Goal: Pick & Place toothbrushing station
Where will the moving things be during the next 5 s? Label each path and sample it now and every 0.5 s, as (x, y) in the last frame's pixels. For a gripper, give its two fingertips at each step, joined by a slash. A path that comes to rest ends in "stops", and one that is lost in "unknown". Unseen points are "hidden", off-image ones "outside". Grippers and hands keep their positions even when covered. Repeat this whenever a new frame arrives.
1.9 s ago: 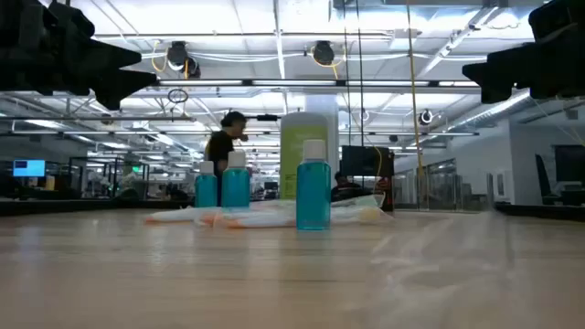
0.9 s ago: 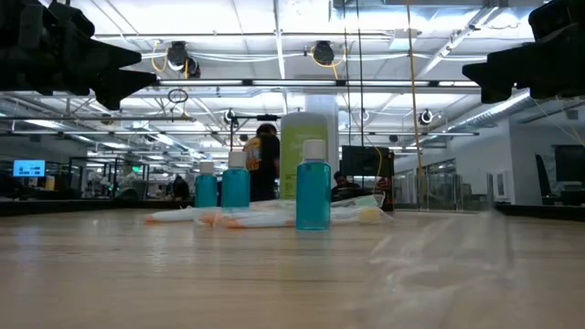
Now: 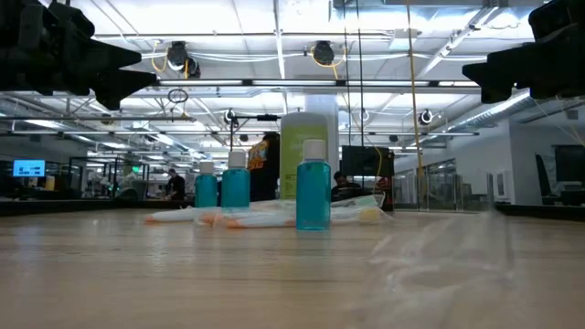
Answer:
robot's left gripper: (157, 78)/(141, 59) (157, 78)/(141, 59) (157, 78)/(141, 59) (157, 71)/(141, 51) (158, 122)/(156, 111) (173, 137)/(178, 133) (198, 166)/(203, 167) (189, 176)/(193, 178) (194, 188)/(198, 191) (210, 192)/(213, 196) (213, 193)/(214, 195)

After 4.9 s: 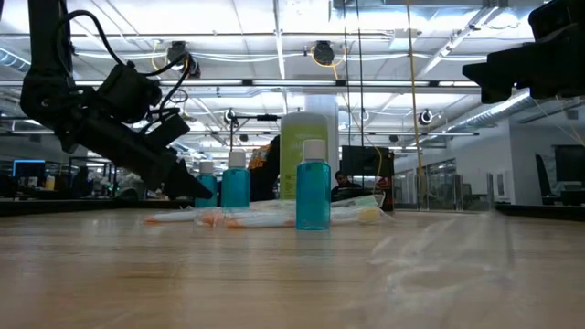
small blue mouthwash bottle: (207, 187) (215, 178) (269, 126) (296, 82) (346, 100) (365, 116) (366, 120) (366, 121) (366, 118) (377, 114) (408, 129)
robot's left gripper: (212, 194)/(214, 197) (225, 180)/(227, 179) (278, 129)/(280, 125) (305, 81)/(307, 75) (353, 110)/(356, 106) (372, 122)/(375, 119) (369, 128)/(372, 125) (368, 128)/(371, 126) (369, 127)/(374, 122) (368, 105)/(379, 91) (351, 60)/(364, 43)
robot's right gripper: (491, 71)/(468, 82) (491, 71)/(468, 82) (486, 65)/(465, 76) (457, 56)/(450, 73) (411, 70)/(411, 83) (355, 65)/(357, 77) (354, 84)/(357, 94) (358, 91)/(360, 99) (358, 90)/(360, 96) (366, 82)/(369, 86) (404, 106)/(409, 107)

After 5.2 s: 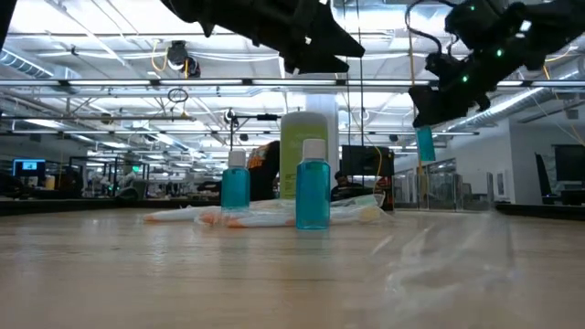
small blue mouthwash bottle: (424, 139) (442, 169) (446, 178) (450, 187) stops
robot's left gripper: (347, 68)/(361, 52) (338, 86)/(351, 73) (337, 85)/(351, 73) (335, 90)/(349, 78) (313, 76)/(316, 59) (220, 164)/(224, 152) (194, 185)/(207, 177) (226, 190)/(237, 194) (239, 198)/(253, 205) (235, 205)/(246, 216) (245, 201)/(253, 207)
robot's right gripper: (418, 125)/(424, 125) (438, 156)/(445, 156) (445, 172)/(453, 172) (440, 168)/(452, 169) (424, 127)/(438, 132) (402, 54)/(404, 71) (401, 48)/(404, 65) (401, 42)/(403, 59) stops

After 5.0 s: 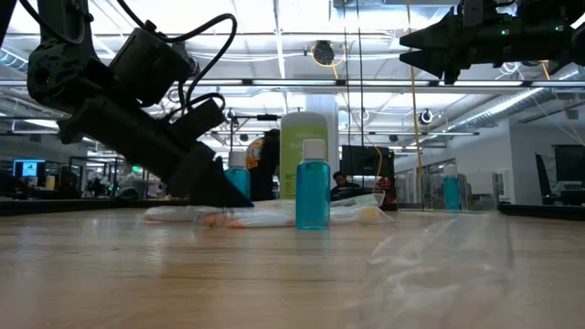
small blue mouthwash bottle: (236, 186) (236, 186) (239, 181) (243, 176) (246, 171) (247, 127) (244, 75) (248, 75) (254, 87) (259, 93) (263, 89)
plastic-wrapped orange and white toothbrush: (218, 211) (218, 211) (221, 209) (225, 207) (228, 206) (239, 174) (254, 201) (258, 208) stops
robot's left gripper: (245, 201)/(253, 207) (245, 202)/(251, 208) (246, 203)/(250, 206) (246, 203)/(249, 206) (258, 190)/(262, 190) (263, 140)/(266, 135) (260, 87)/(261, 77) (262, 88)/(264, 80) (267, 103)/(270, 99) (265, 114)/(270, 111) (260, 123)/(264, 119)
robot's right gripper: (401, 42)/(402, 58) (401, 43)/(402, 59) (401, 45)/(401, 61) (401, 45)/(401, 61) (401, 45)/(401, 61) (401, 45)/(402, 61) (401, 45)/(402, 61) (401, 45)/(401, 61) (401, 45)/(401, 61) (399, 58)/(400, 72) (392, 78)/(393, 89)

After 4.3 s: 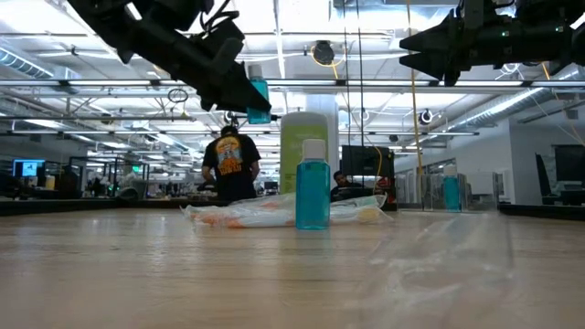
small blue mouthwash bottle: (258, 94) (261, 91) (265, 87) (269, 84) (301, 95) (322, 97) (331, 91) stops
robot's left gripper: (266, 112)/(270, 108) (262, 119)/(266, 116) (269, 112)/(271, 107) (277, 101)/(280, 96) (307, 110)/(311, 107) (333, 112)/(335, 109) (341, 104)/(343, 101) stops
robot's right gripper: (401, 45)/(401, 61) (393, 80)/(394, 91) (389, 42)/(392, 51) (384, 52)/(388, 63) (369, 75)/(372, 88) (364, 69)/(364, 83) (351, 58)/(351, 73) (345, 59)/(345, 74) (332, 55)/(333, 71) (330, 57)/(331, 73) (327, 56)/(328, 73)

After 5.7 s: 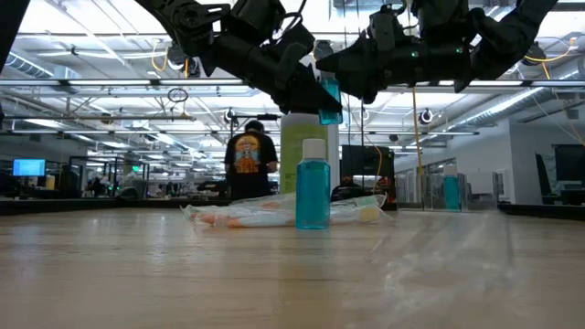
small blue mouthwash bottle: (329, 95) (329, 95) (329, 95) (329, 95) (332, 96) (354, 94) (395, 109) (424, 131) (435, 142) (437, 150) (435, 156)
robot's left gripper: (337, 112)/(339, 108) (337, 112)/(339, 108) (337, 113)/(339, 109) (336, 113)/(338, 110) (335, 116)/(341, 106) (316, 79)/(321, 63) (276, 71)/(276, 57) (268, 80)/(270, 65) stops
robot's right gripper: (319, 65)/(321, 79) (319, 70)/(321, 79) (320, 71)/(320, 78) (320, 72)/(320, 78) (320, 72)/(320, 78) (342, 70)/(343, 76) (387, 93)/(392, 96) (415, 119)/(421, 119) (429, 129)/(436, 130) (426, 137)/(433, 138) (422, 146)/(429, 146)

